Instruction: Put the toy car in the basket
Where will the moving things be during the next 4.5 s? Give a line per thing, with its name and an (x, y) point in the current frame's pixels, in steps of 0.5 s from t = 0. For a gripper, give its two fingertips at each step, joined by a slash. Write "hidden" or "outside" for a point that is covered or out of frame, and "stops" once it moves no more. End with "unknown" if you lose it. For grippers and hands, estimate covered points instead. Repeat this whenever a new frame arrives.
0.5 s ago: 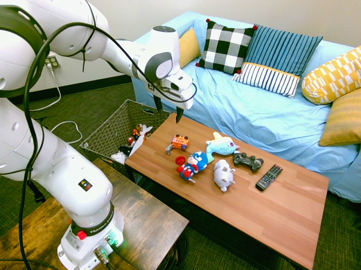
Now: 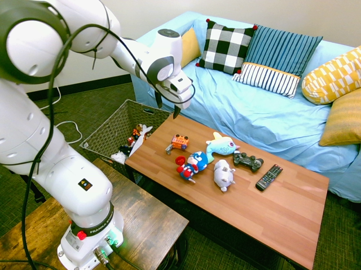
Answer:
orange toy car: (178, 143) (178, 143) (178, 143) (178, 143) (178, 143) (178, 143) (180, 141) (164, 107) (137, 97) hidden
gripper: (175, 117)/(162, 107) (170, 128)/(164, 115) (174, 144)/(171, 131) (180, 146)/(177, 134) (182, 145)/(179, 134) (183, 146)/(179, 135) (183, 141)/(181, 134) (169, 108)/(166, 102) (141, 93)/(136, 89) (143, 90)/(137, 85)

